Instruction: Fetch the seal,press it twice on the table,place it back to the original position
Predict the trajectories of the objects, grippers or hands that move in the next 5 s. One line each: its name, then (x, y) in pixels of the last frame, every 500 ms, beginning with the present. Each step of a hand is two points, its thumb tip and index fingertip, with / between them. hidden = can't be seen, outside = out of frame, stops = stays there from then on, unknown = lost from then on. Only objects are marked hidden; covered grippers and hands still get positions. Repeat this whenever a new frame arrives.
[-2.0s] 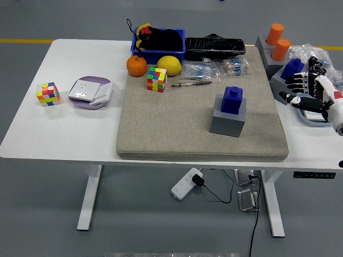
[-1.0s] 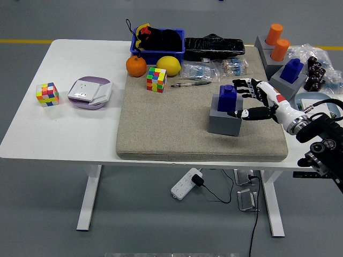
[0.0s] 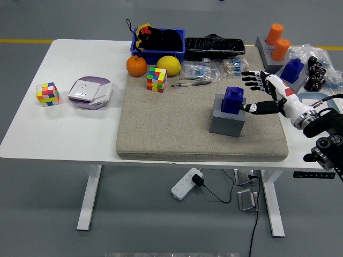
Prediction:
blue square seal: (232, 102) (232, 102) (232, 102) (232, 102) (232, 102) (232, 97) (240, 82) (273, 85) (270, 104) (263, 118) (259, 124)
five-fingered robot hand: (237, 107)/(242, 74) (230, 103)/(234, 71) (231, 106)/(234, 76) (231, 110)/(232, 82) (232, 109)/(231, 85) (233, 103)/(232, 80) (241, 90)/(239, 65) (274, 93)/(275, 67) (270, 110)/(272, 88) (263, 122)/(264, 102) (259, 129)/(259, 108)

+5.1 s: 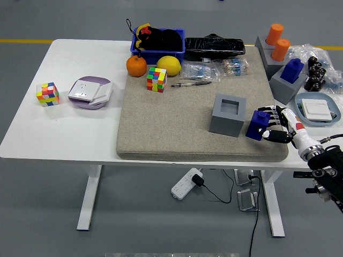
blue square seal: (258, 125) (258, 101) (245, 87) (229, 93) (228, 97) (232, 100) stops
five-fingered robot hand: (259, 130)/(258, 109) (259, 108)/(259, 84) (245, 95)/(245, 69) (229, 100)/(228, 76) (228, 103)/(226, 80) (233, 105)/(231, 82) (233, 105)/(230, 83) (230, 107)/(228, 85) (229, 109)/(227, 85) (227, 111)/(228, 81) (236, 103)/(241, 72)

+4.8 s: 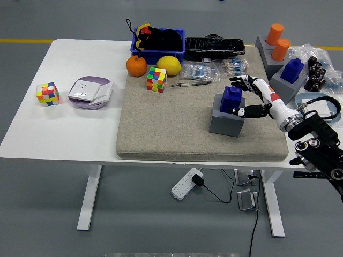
five-fingered robot hand: (228, 110)/(230, 79) (248, 93)/(258, 62) (286, 77)/(302, 50) (324, 67)/(338, 46) (335, 66)/(342, 46) stops

